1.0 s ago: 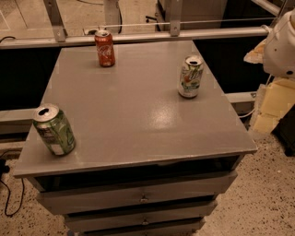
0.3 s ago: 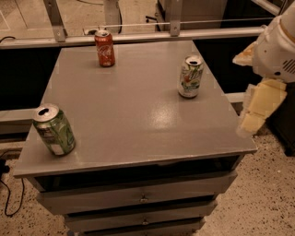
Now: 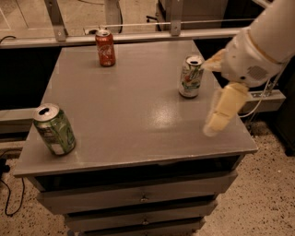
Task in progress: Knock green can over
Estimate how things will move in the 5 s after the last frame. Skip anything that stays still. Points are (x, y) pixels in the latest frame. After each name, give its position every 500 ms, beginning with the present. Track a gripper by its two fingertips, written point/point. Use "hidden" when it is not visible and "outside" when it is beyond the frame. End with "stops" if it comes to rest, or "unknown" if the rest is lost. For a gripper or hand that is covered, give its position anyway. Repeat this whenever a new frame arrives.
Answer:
green soda can: (54, 130) (54, 130) (54, 130) (54, 130) (54, 130) (54, 130) (54, 130) (54, 130) (54, 130) (70, 120) (87, 102)
robot gripper with yellow fingers: (208, 132)/(202, 66) (154, 130)/(154, 67) (134, 129)/(135, 65) (124, 130)/(127, 65) (101, 134)/(107, 69) (75, 141)/(86, 78) (56, 153)/(73, 91) (43, 158)/(61, 102) (33, 149)/(49, 114) (52, 136)/(65, 108) (72, 119)/(83, 91)

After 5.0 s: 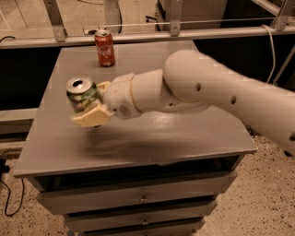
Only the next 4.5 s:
green soda can: (87, 102) (100, 85) (113, 82) (116, 96) (114, 103) (111, 104) (104, 110) (98, 116) stops
robot gripper with yellow fingers: (72, 119)/(83, 91) (90, 103)/(98, 78) (106, 99)/(110, 77) (116, 114)/(118, 90) (116, 121)/(118, 96) (114, 124)/(116, 97) (113, 130)/(116, 87) (115, 134)/(118, 76) (122, 132)/(125, 73) (134, 128)/(138, 70)

